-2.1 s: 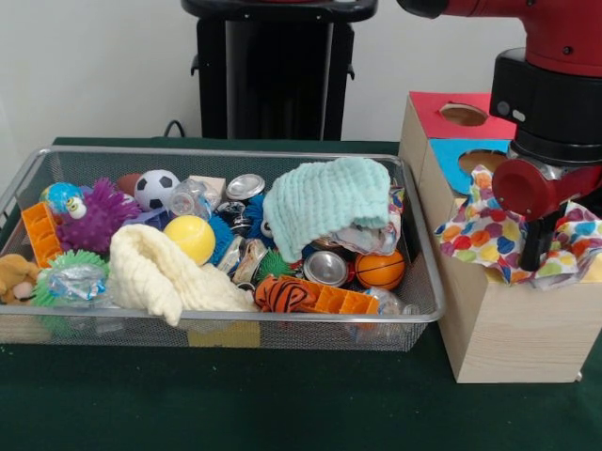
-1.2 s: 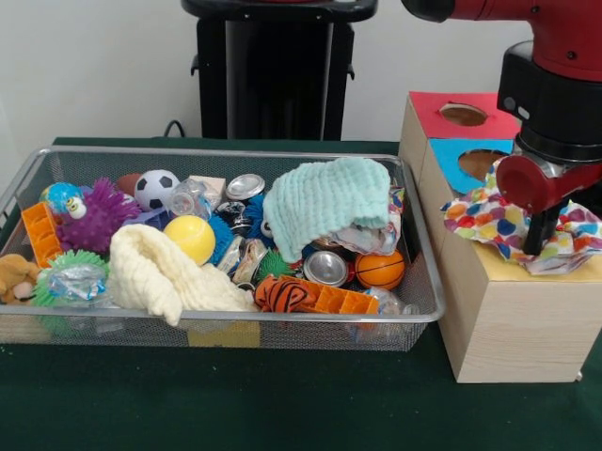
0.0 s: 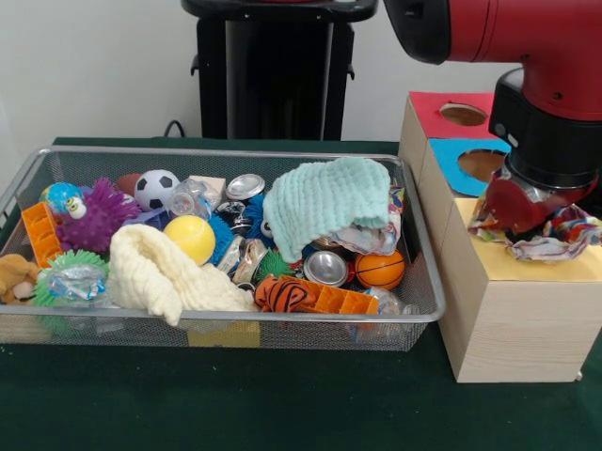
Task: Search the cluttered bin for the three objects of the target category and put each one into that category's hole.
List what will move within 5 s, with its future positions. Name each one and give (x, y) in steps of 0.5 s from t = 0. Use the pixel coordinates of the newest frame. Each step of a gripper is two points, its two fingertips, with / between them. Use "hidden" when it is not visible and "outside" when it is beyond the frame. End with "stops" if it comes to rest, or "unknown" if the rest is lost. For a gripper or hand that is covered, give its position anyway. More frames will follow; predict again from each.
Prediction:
colorful polka-dot cloth: (533, 236) (538, 244) (541, 249) (541, 241) (544, 229) (548, 219) (547, 216) (537, 214) (525, 220) (523, 220) (522, 224)
gripper: (520, 262)/(520, 262) (519, 284)/(519, 284) (524, 295)/(524, 295) (523, 270)/(523, 270) (528, 228)/(528, 228) (537, 207)/(537, 207) (536, 208)/(536, 208) (548, 206)/(527, 220) (566, 237)/(542, 254) (573, 231)/(552, 246) (572, 228)/(572, 228)

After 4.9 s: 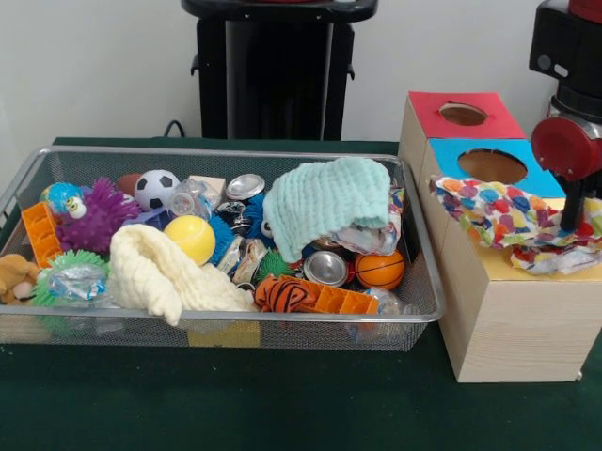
colorful polka-dot cloth: (523, 224) (515, 227) (504, 232) stops
gripper: (571, 229)/(571, 229) (564, 229)/(564, 229) (555, 227)/(528, 244) (549, 224)/(521, 241) (564, 183)/(535, 199) (566, 165)/(566, 165) (514, 194)/(514, 194) (474, 220)/(474, 220) (474, 225)/(474, 225) (480, 225)/(480, 225) (481, 235)/(481, 235)

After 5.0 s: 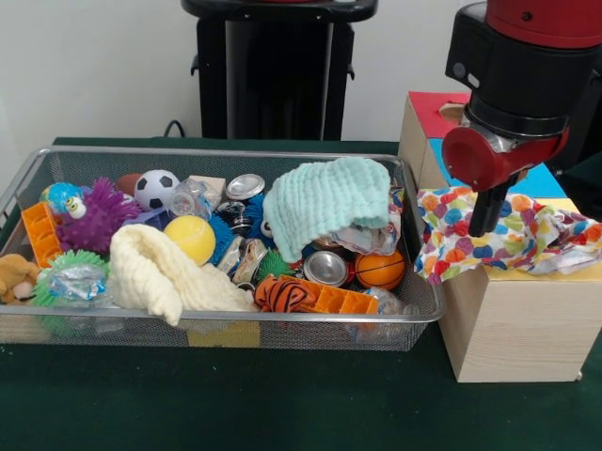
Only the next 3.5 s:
colorful polka-dot cloth: (502, 231) (503, 231) (510, 225) (520, 226) (533, 229) (546, 235) (548, 238) (548, 241)
gripper: (481, 232)/(481, 232) (473, 237)/(473, 237) (472, 232)/(472, 232) (483, 232)/(483, 232) (502, 236)/(502, 236) (535, 253)/(535, 253) (534, 259)/(534, 259) (532, 286)/(532, 286)

